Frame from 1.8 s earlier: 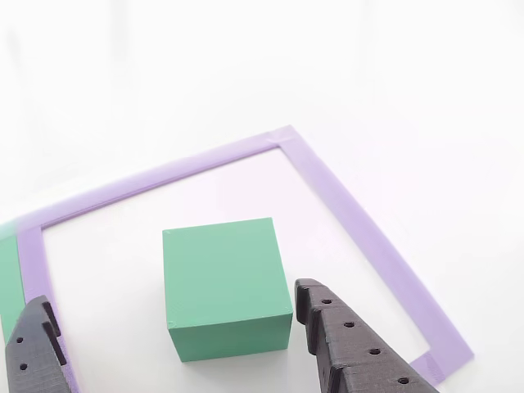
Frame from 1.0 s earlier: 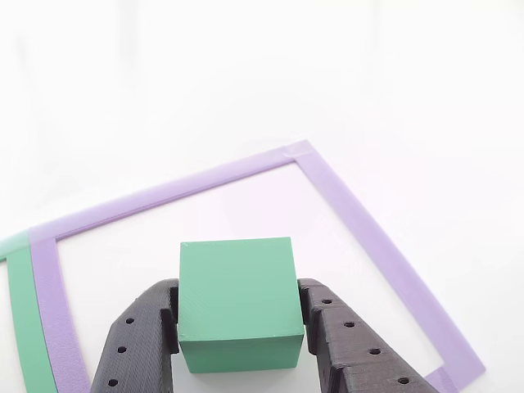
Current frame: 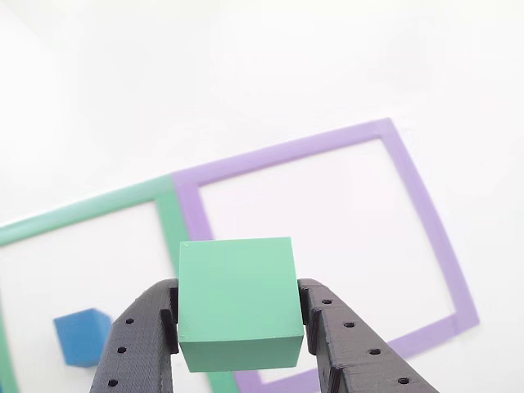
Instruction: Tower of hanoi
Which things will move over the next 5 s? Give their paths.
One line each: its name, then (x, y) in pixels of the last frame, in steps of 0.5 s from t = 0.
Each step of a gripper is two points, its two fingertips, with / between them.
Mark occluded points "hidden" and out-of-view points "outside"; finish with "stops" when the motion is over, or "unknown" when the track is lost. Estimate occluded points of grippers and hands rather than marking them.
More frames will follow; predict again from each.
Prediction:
green cube: (240, 304) (240, 304) (240, 304) (240, 304) (240, 304) (240, 304) (240, 304) (240, 304) (240, 309) (240, 334) (221, 339)
small blue cube: (85, 337) (237, 205) (324, 177) (386, 180) (433, 315) hidden hidden hidden hidden hidden hidden
black robot gripper: (175, 282)/(300, 282) (175, 282)/(300, 282) (175, 282)/(300, 282) (175, 282)/(300, 282) (175, 282)/(300, 282) (175, 282)/(300, 282) (175, 282)/(300, 282) (175, 282)/(300, 282) (164, 282)/(300, 282) (135, 284)/(300, 282) (158, 285)/(300, 282)

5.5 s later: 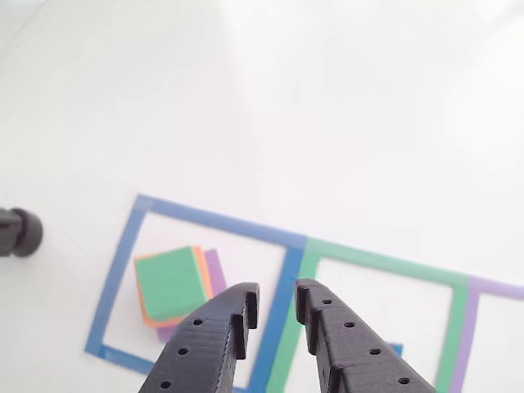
green cube: (171, 285) (143, 198) (96, 167) hidden hidden hidden hidden hidden hidden hidden hidden
small blue cube: (383, 360) (325, 231) (287, 186) (249, 218) (207, 288) (177, 315) (185, 291) (223, 294) (246, 305) (256, 308) (256, 307)
black robot gripper: (256, 285)/(300, 282) (258, 286)/(300, 282) (160, 286)/(300, 282) (83, 292)/(300, 282) (37, 302)/(300, 282) (9, 309)/(300, 282) (16, 307)/(300, 282) (30, 303)/(300, 282) (85, 291)/(300, 282) (173, 283)/(301, 282) (210, 282)/(301, 282)

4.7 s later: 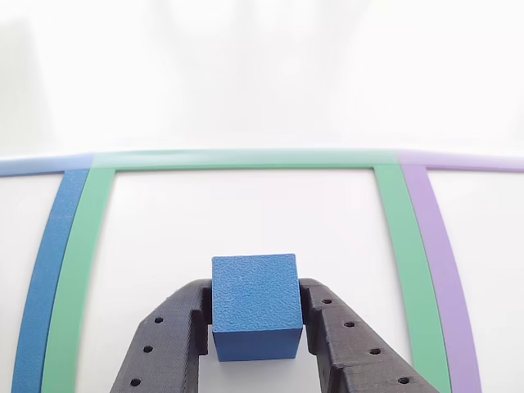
green cube: hidden hidden (0, 299) (85, 148) (211, 101) (235, 197) (244, 265) (238, 303) (234, 317) (242, 322) (256, 327)

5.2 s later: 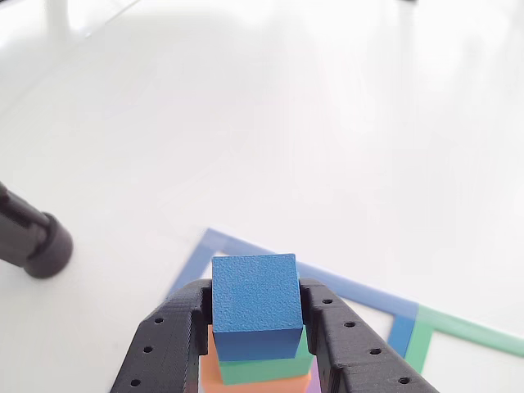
green cube: (261, 328) (271, 331) (265, 330) (257, 329) (251, 337) (245, 366) (239, 391) (219, 330) (199, 284) (180, 280) (170, 290)
small blue cube: (256, 307) (256, 307) (256, 307) (256, 310) (252, 320) (247, 357) (247, 391) (208, 287) (192, 284) (166, 280) (149, 291)
black robot gripper: (210, 282)/(301, 282) (210, 282)/(301, 282) (210, 282)/(301, 282) (198, 282)/(300, 282) (173, 282)/(300, 282) (129, 284)/(300, 282) (134, 285)/(300, 282) (222, 284)/(300, 282) (259, 286)/(300, 282) stops

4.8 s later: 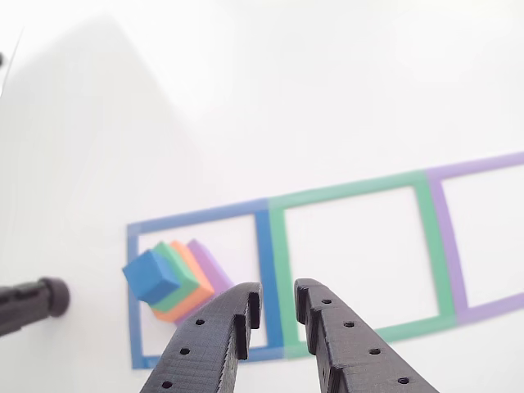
green cube: (169, 277) (172, 310) (189, 359) hidden hidden hidden hidden hidden hidden hidden hidden
small blue cube: (151, 277) (147, 314) (160, 365) hidden hidden hidden hidden hidden hidden hidden hidden
black robot gripper: (259, 286)/(300, 282) (261, 286)/(300, 282) (262, 286)/(300, 282) (262, 286)/(300, 282) (262, 286)/(300, 282) (262, 286)/(300, 282) (262, 286)/(300, 282) (255, 285)/(300, 282) (237, 284)/(300, 282) (238, 284)/(300, 282) (260, 286)/(300, 282)

